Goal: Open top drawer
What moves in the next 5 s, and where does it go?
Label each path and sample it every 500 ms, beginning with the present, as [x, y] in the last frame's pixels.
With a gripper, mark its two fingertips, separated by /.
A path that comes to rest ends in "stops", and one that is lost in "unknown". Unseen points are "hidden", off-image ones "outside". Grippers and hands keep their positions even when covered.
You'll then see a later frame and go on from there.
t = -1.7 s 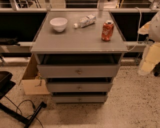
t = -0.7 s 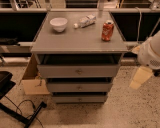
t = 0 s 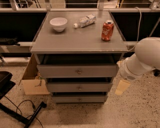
grey wooden drawer: [79, 59] [79, 59] [79, 59] [79, 59] [79, 59] [79, 59] [79, 60] [79, 62] [79, 63] [79, 64] [79, 65]
robot gripper: [118, 94]/[117, 63] [112, 92]/[110, 63] [107, 89]/[105, 63] [104, 87]/[103, 61] [102, 85]/[101, 60] [101, 82]/[100, 61] [101, 78]/[100, 67] [101, 75]/[101, 72] [102, 77]/[102, 73] [103, 78]/[103, 74] [105, 80]/[104, 76]

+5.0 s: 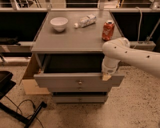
grey wooden drawer: [79, 65] [79, 66] [79, 67] [79, 69] [79, 70] [79, 72] [79, 72] stops
robot gripper: [105, 80]/[104, 76] [105, 81]/[105, 77] [106, 83]/[106, 79] [107, 84]/[107, 81] [108, 86]/[108, 83] [110, 86]/[110, 84] [110, 87]/[110, 85] [110, 89]/[108, 80] [113, 95]/[107, 73] [114, 102]/[106, 74] [112, 110]/[106, 85]

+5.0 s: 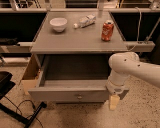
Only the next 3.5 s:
grey wooden drawer: [79, 73] [79, 77] [79, 81] [79, 82] [79, 84] stops
robot gripper: [112, 110]/[106, 85] [112, 108]/[108, 93] [111, 107]/[110, 101] [113, 108]/[112, 103] [114, 110]/[113, 105] [114, 110]/[113, 105] [114, 112]/[112, 102] [118, 116]/[112, 95]

